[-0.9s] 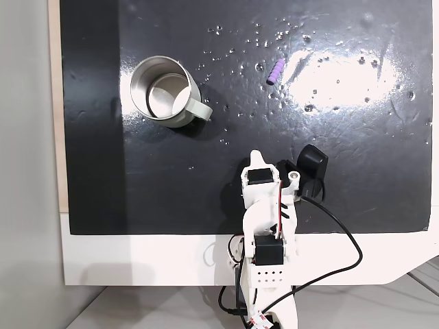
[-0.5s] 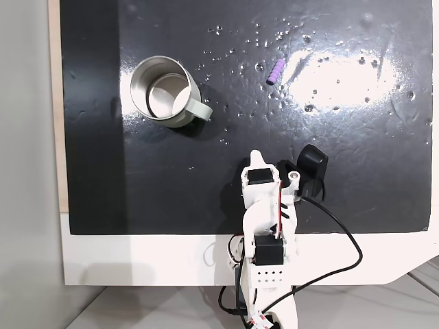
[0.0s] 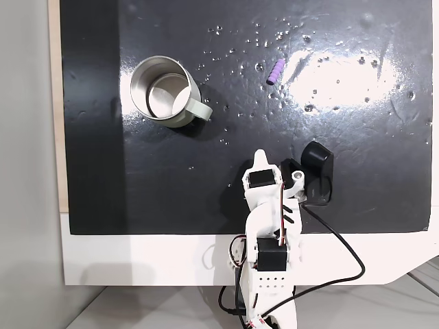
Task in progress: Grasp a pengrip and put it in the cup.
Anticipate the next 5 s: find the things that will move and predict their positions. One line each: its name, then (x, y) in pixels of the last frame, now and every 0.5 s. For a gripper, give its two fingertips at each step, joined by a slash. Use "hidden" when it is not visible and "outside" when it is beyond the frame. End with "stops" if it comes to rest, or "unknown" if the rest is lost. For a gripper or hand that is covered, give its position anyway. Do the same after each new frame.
gripper: (267, 152)/(267, 152) (271, 133)/(271, 133) (273, 114)/(273, 114) (290, 94)/(290, 94) (296, 74)/(290, 69) (287, 73)/(264, 60) (285, 71)/(284, 70) (287, 69)/(286, 69) (267, 38)/(266, 37) (175, 73)/(175, 72) (167, 90)/(153, 72)

